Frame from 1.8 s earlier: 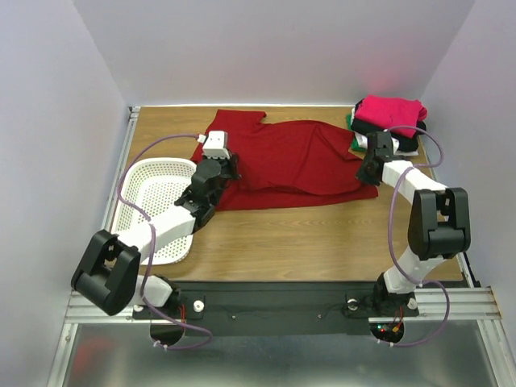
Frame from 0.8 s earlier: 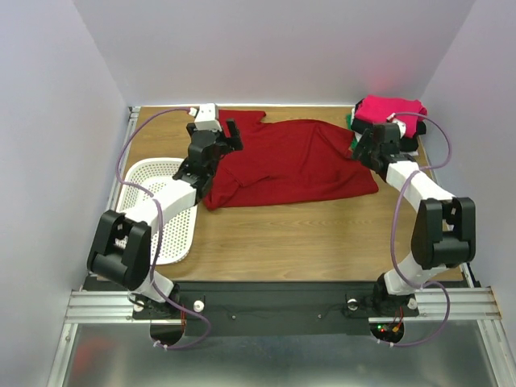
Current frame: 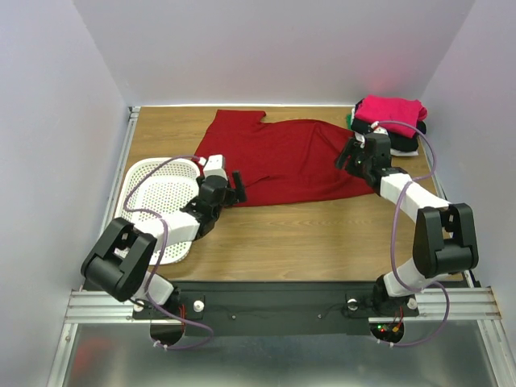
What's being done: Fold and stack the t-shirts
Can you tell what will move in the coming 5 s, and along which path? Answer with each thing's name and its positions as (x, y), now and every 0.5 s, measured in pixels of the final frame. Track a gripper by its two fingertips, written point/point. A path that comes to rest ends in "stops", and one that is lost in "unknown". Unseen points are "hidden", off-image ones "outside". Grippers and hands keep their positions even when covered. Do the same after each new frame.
robot's left gripper: (221, 189)/(244, 186) (207, 196)/(231, 191) (201, 202)/(225, 195) (198, 202)/(219, 195) (205, 206)/(222, 201) (213, 204)/(216, 203) (216, 199)/(217, 199) (217, 198)/(218, 198) (218, 197)/(219, 197) (216, 199)/(217, 198) (196, 199)/(213, 197)
robot's right gripper: (336, 160)/(353, 167) (334, 160)/(351, 166) (332, 160)/(349, 167) (332, 161)/(349, 167) (332, 160)/(349, 167) (333, 160)/(350, 167) (351, 167)/(370, 177) (363, 177)/(382, 189) (375, 188)/(376, 188) (392, 192)/(392, 192) (394, 193)/(394, 193)

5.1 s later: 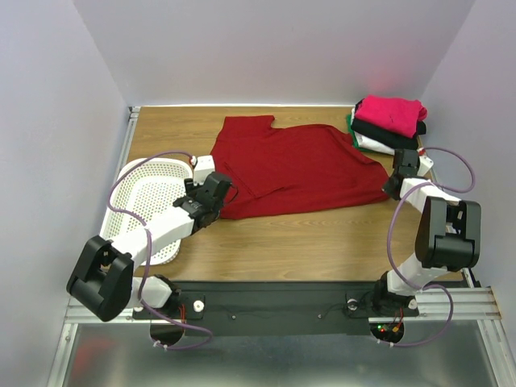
robot's left gripper: (196, 198)/(213, 196) (209, 211)/(226, 209) (212, 217)/(226, 215) (214, 219)/(217, 218) (213, 212)/(213, 212) (210, 212)/(217, 212) (204, 208)/(219, 207) (239, 200)/(252, 199) (232, 205)/(243, 202) stops
robot's right gripper: (395, 193)/(395, 193) (394, 193)/(394, 193) (393, 193)/(393, 193) (393, 193)/(393, 193) (394, 193)/(394, 193) (399, 195)/(399, 195) (400, 185)/(412, 195) (346, 168)/(364, 173) (277, 185)/(291, 182) (257, 199)/(269, 193) (256, 198)/(265, 193)

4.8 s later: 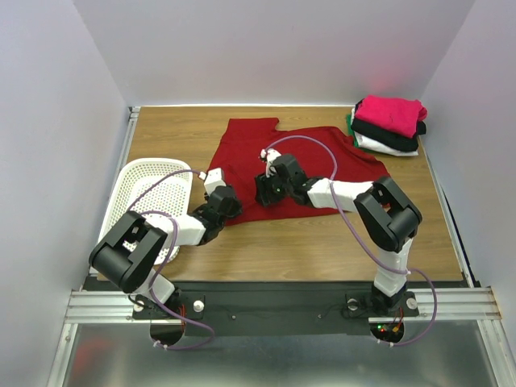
robot's left gripper: (228, 205)/(240, 201) (228, 204)/(239, 201) (228, 204)/(239, 201) (228, 204)/(239, 201) (229, 204)/(240, 201) (232, 197)/(244, 194) (255, 182)/(266, 181) (263, 176)/(273, 175) (254, 166)/(265, 164) (249, 158)/(260, 157) (281, 179)/(293, 180)
robot's right gripper: (255, 200)/(267, 193) (260, 195)/(261, 195) (264, 186)/(264, 186) (279, 173)/(280, 173) (284, 165)/(302, 163) (279, 174)/(296, 171) (281, 189)/(297, 185) (280, 189)/(297, 186) (280, 190)/(297, 186) (281, 186)/(298, 182) (316, 172)/(336, 174)

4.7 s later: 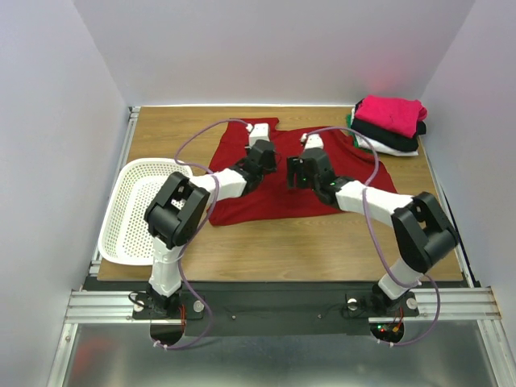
dark red t-shirt: (295, 173) (291, 175) (287, 177) (284, 181) (281, 188) (281, 194) stops
robot's left gripper: (263, 160)/(274, 159) (276, 187)/(287, 187) (266, 193)/(277, 193) (259, 198)/(270, 198) (252, 206)/(262, 204) (247, 211)/(260, 208) (239, 181)/(259, 178) (244, 139)/(264, 137) (255, 125)/(274, 125) (259, 122)/(277, 123) (259, 129)/(277, 131)
robot's right gripper: (289, 175)/(308, 173) (318, 178)/(337, 181) (309, 186)/(329, 191) (295, 205)/(315, 208) (293, 214)/(313, 218) (296, 217)/(318, 221) (320, 155)/(344, 162) (342, 150)/(362, 159) (341, 148)/(358, 155) (345, 148)/(354, 152) (345, 148)/(353, 152)

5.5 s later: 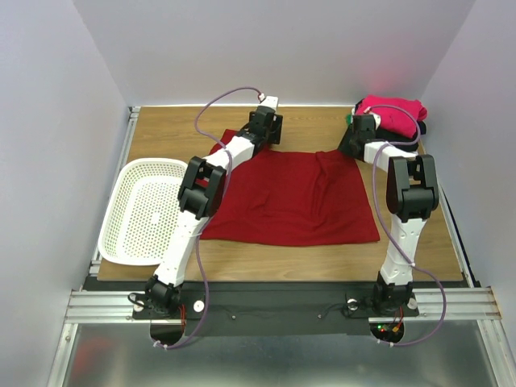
dark red t-shirt: (283, 195) (283, 195) (283, 195) (283, 195) (283, 194) (283, 194) (281, 196) (280, 202) (279, 207) (281, 209) (281, 210)
robot's left gripper: (260, 131)/(277, 133) (260, 135)/(276, 138) (266, 135)/(269, 136) (261, 136)/(262, 136) (257, 125)/(258, 125) (253, 133)/(255, 133) (246, 139)/(247, 139) (246, 159)/(248, 158) (243, 182)/(245, 182) (243, 194)/(246, 194) (232, 198)/(257, 194)
robot's right gripper: (343, 147)/(354, 152) (344, 141)/(355, 146) (342, 137)/(354, 142) (342, 140)/(351, 144) (342, 145)/(350, 148) (347, 147)/(347, 147) (357, 150)/(357, 150) (364, 169)/(364, 169) (371, 186)/(371, 186) (374, 196)/(374, 196) (371, 190)/(388, 199)

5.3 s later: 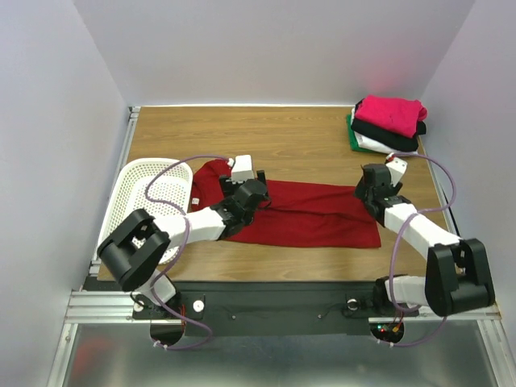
robot's left gripper: (236, 186)/(261, 183) (241, 186)/(265, 185) (238, 189)/(257, 188) (243, 189)/(243, 189) (237, 190)/(237, 190) (236, 191)/(236, 191) (236, 191)/(236, 191) (236, 191)/(236, 191) (237, 191)/(237, 191) stops
robot's right gripper: (363, 189)/(380, 198) (361, 193)/(373, 199) (365, 190)/(366, 190) (367, 189)/(367, 189) (369, 184)/(370, 184) (370, 181)/(378, 185) (371, 186)/(375, 188) (372, 186)/(372, 186) (373, 180)/(373, 180) (375, 177)/(375, 177) (373, 184)/(386, 189)

